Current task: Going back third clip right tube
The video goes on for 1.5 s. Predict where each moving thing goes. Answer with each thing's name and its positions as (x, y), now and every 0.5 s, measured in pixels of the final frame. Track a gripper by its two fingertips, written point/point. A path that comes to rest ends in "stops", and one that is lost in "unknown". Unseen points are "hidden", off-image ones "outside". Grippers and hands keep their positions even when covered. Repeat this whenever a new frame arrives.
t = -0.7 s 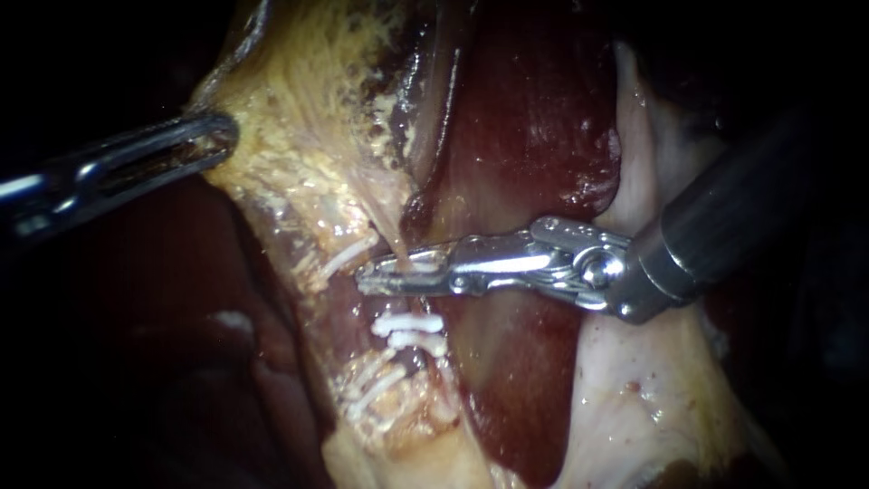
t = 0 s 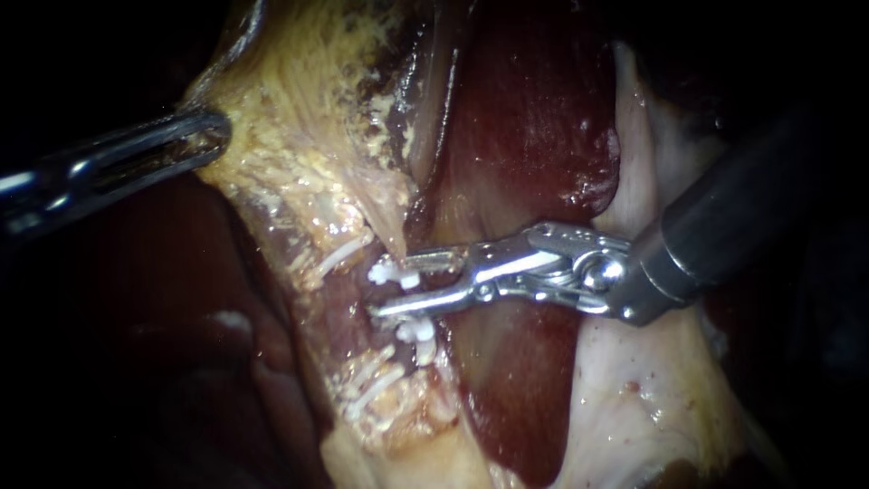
yellowish gallbladder: (322, 117) (324, 121) (332, 126) (339, 130)
left gripper: (230, 122)/(224, 140) (232, 128)/(225, 145) (242, 134)/(235, 153) (251, 141)/(244, 160)
right gripper: (395, 261)/(369, 311) (422, 258)/(415, 329) (463, 247)/(465, 327) (504, 235)/(515, 325)

